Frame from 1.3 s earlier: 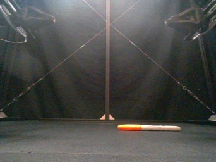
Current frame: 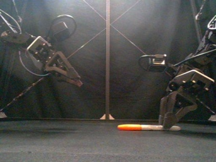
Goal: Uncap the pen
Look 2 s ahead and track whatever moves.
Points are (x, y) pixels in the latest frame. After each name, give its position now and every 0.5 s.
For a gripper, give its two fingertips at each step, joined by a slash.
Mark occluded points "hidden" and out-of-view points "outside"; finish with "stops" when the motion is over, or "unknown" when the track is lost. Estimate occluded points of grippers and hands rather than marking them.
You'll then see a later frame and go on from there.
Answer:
white marker with orange tip: (152, 128) (133, 110) (124, 102) (117, 98) (119, 91)
orange pen cap: (129, 128) (112, 108) (103, 100) (98, 96) (90, 88)
robot's left gripper: (74, 78)/(69, 72) (83, 85)/(80, 79) (90, 91)/(87, 87) (95, 93)/(94, 91) (88, 87)/(87, 84)
robot's right gripper: (164, 113)/(156, 115) (147, 101)/(144, 102) (130, 89)/(129, 90) (129, 90)/(127, 91) (133, 86)/(132, 87)

